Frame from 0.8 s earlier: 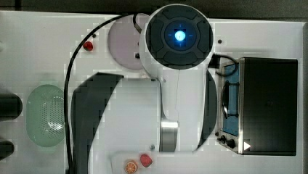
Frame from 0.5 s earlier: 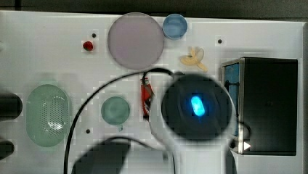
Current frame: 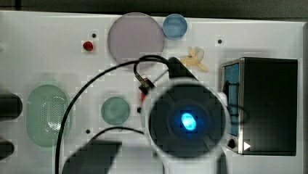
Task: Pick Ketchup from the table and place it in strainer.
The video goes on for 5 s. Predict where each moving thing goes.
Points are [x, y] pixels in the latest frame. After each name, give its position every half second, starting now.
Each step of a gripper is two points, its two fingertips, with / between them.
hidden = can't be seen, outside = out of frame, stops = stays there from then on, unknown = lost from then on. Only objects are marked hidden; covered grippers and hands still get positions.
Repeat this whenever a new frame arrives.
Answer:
red ketchup bottle: [149, 99] hidden hidden hidden hidden hidden hidden [109, 93] [63, 99] [48, 113] [50, 114]
gripper: [176, 117]/[152, 92] [164, 106]/[142, 94] [161, 103]/[139, 101] [163, 99]/[142, 101] [159, 103]/[141, 106] [158, 104]/[145, 106] [159, 103]/[143, 105] [123, 85]/[102, 89] [59, 106]/[40, 108] [49, 119]/[32, 121] [59, 120]/[38, 121]

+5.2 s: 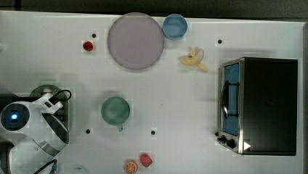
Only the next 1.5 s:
gripper: [61, 119]/[38, 119] [62, 111]/[37, 108] [90, 102]/[63, 90] [162, 93]/[140, 69]

